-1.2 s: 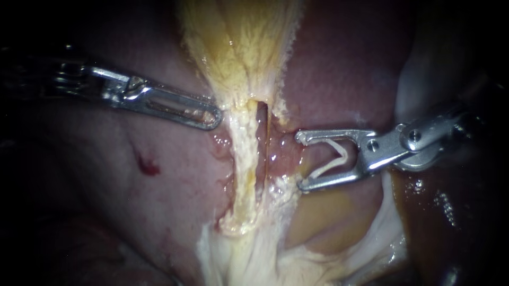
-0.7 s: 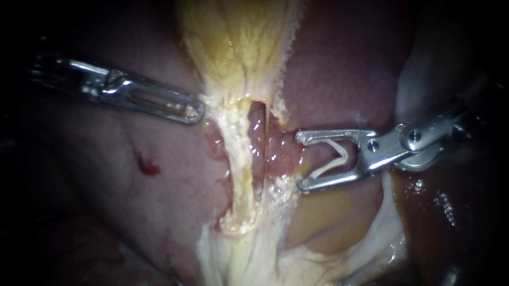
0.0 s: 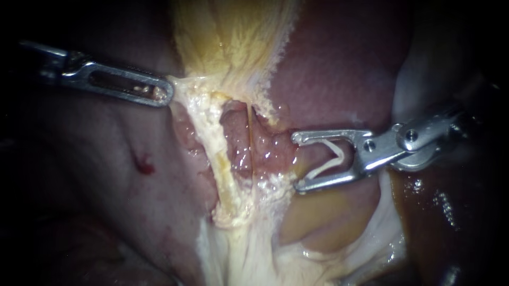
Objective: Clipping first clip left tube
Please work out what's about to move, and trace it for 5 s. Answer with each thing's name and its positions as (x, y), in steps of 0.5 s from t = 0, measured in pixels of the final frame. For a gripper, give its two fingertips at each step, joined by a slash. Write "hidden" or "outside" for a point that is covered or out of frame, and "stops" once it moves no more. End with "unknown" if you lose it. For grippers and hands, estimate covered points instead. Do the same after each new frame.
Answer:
white surgical clip: (323, 159) (296, 171) (277, 174) (265, 170) (251, 172) (236, 183) (220, 193) (220, 198) (223, 201) (224, 205) (226, 217)
pale cystic duct tube: (219, 157) (220, 157) (221, 158) (223, 158) (222, 159) (218, 160) (215, 161) (216, 163) (218, 164) (220, 166) (219, 172)
left gripper: (173, 91)/(169, 96) (175, 92)/(172, 97) (178, 94)/(175, 99) (180, 96)/(177, 101) (183, 98)/(180, 103) (187, 98)/(184, 103) (192, 98)/(188, 103) stops
right gripper: (293, 137)/(296, 188) (267, 152)/(269, 199) (250, 156)/(252, 202) (240, 154)/(240, 198) (227, 157)/(227, 200) (209, 167)/(212, 210) (191, 176)/(196, 220) (190, 183)/(196, 226) (192, 187)/(200, 229) (193, 191)/(203, 235) (194, 203)/(204, 247)

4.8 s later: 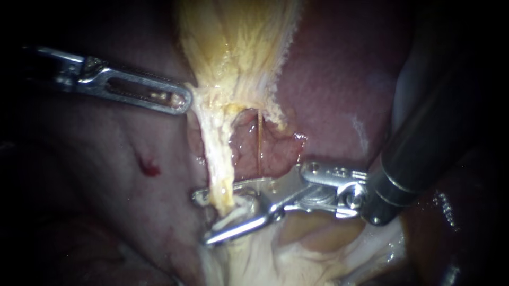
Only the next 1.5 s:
white surgical clip: (226, 211) (227, 227) stops
right gripper: (193, 196)/(204, 241) (195, 214)/(205, 257) (195, 214)/(206, 259) (193, 222)/(200, 247)

